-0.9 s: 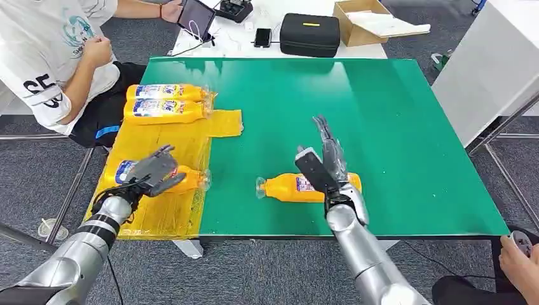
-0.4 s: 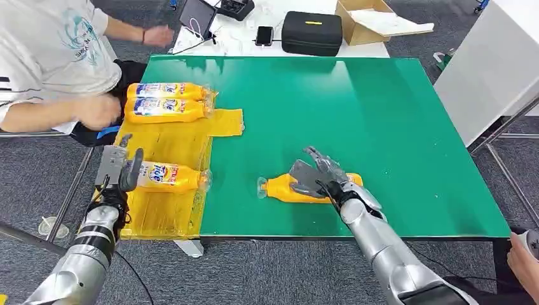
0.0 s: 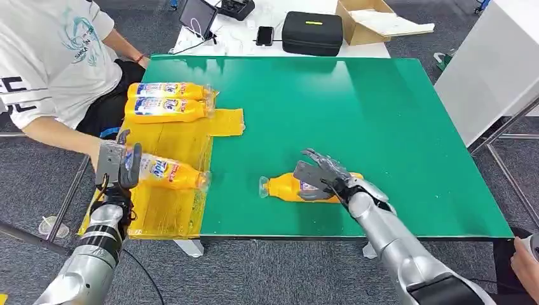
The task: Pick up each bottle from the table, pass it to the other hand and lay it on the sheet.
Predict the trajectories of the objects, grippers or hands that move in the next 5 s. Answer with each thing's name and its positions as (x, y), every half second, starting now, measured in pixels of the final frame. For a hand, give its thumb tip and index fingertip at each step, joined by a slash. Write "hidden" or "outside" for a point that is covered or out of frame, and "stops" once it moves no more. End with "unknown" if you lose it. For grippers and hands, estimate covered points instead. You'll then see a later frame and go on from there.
orange detergent bottle: (312, 187) (320, 187) (320, 187) (320, 192) (310, 182) (293, 150) (274, 163) (256, 176) (243, 182) (233, 186) (226, 186)
orange detergent bottle: (157, 170) (160, 127) stops
left robot hand: (138, 145)/(129, 131) (138, 145)/(131, 131) (150, 145)/(144, 131) (158, 148)/(153, 134) (157, 149)/(156, 136) (179, 159)/(163, 137) (212, 180)/(194, 150) (245, 201)/(225, 162) (248, 203)/(235, 166) (244, 201)/(239, 168) (240, 198)/(236, 169)
right robot hand: (300, 194)/(304, 152) (326, 190)/(318, 147) (333, 200)/(317, 158) (338, 212)/(319, 172) (327, 197)/(318, 169) (296, 178)/(311, 141) (276, 195)/(292, 157) (256, 213)/(274, 174) (244, 218)/(263, 180) (235, 220)/(254, 185) (228, 223)/(248, 185)
human hand of person in white shirt on the left: (115, 148)/(113, 161) (117, 110)/(122, 126) (117, 113)/(123, 127) (117, 107)/(121, 124) (111, 87)/(112, 94) (112, 56)/(119, 63) (124, 67)/(126, 76) (137, 77)/(134, 89) stops
human hand of person in white shirt on the right: (150, 58)/(151, 67) (168, 26)/(173, 33) (182, 5)/(185, 14) (182, 6)/(185, 14) (181, 8)/(183, 18) (157, 51)/(165, 54) (154, 54)/(158, 59) (150, 57)/(151, 65) stops

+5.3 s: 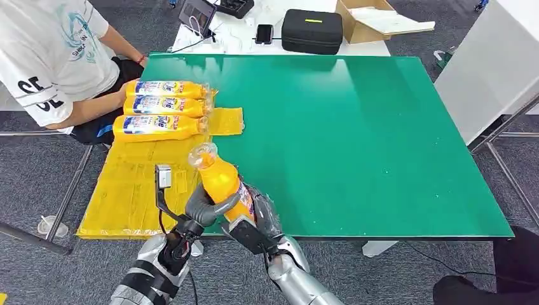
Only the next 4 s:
orange detergent bottle: (224, 185) (163, 146) (139, 136) (152, 161) (155, 175) (156, 178) stops
left robot hand: (238, 197)/(232, 169) (184, 153)/(159, 132) (163, 140)/(141, 118) (177, 167)/(169, 142) (179, 187)/(175, 156) (181, 194)/(179, 154) (159, 159)/(129, 131) (90, 139)/(34, 145) (141, 201)/(84, 187)
right robot hand: (225, 226)/(245, 183) (246, 205)/(258, 161) (266, 190)/(270, 143) (272, 187)/(273, 136) (272, 188)/(270, 136) (268, 189)/(264, 139) (261, 190)/(259, 144) (269, 207)/(283, 159) (301, 222)/(349, 187)
human hand of person in white shirt on the left: (138, 80)/(135, 92) (138, 80)/(135, 92) (138, 80)/(135, 92) (138, 80)/(135, 92) (138, 81)/(135, 92) (134, 73)/(134, 84) (129, 39)/(137, 47) (176, 24)/(184, 31) (184, 26)/(193, 33)
human hand of person in black trousers: outside outside (528, 265)/(517, 270) (519, 262)/(502, 264) (526, 265)/(510, 266) (535, 261)/(520, 259) outside outside outside

